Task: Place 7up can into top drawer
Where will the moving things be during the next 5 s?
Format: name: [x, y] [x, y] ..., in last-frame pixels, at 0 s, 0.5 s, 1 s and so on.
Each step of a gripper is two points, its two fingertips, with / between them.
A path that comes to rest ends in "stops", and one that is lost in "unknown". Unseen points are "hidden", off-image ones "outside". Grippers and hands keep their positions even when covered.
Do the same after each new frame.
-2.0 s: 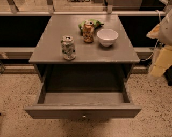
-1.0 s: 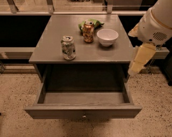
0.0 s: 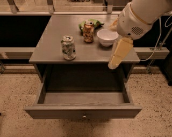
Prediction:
silver and green 7up can: [69, 48] [69, 48] [69, 48] [69, 48] [69, 48] [69, 48] [69, 48] [67, 48] [63, 48] [60, 47] [59, 48]
robot gripper: [112, 67]/[109, 27] [100, 63]/[99, 26] [84, 54]/[87, 19] [73, 52]/[80, 19] [72, 52]/[79, 20] [69, 52]/[79, 23] [68, 54]/[79, 27] [66, 53]/[73, 36] [60, 52]/[64, 42] [58, 51]/[62, 41] [59, 53]/[61, 40]

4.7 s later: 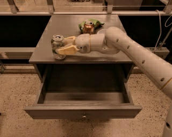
silver and green 7up can: [59, 47] [60, 48] [71, 59] [83, 69] [86, 69] [88, 75] [93, 82] [97, 88] [97, 89] [96, 87] [94, 84]
robot gripper: [57, 51]/[61, 41] [60, 54]/[61, 40] [72, 65]/[73, 50] [83, 77]/[86, 60] [85, 77]/[88, 60] [88, 82]/[91, 67] [92, 90]/[96, 75] [95, 94]/[99, 81] [95, 95]/[100, 83] [95, 95]/[100, 79] [98, 98]/[102, 77]

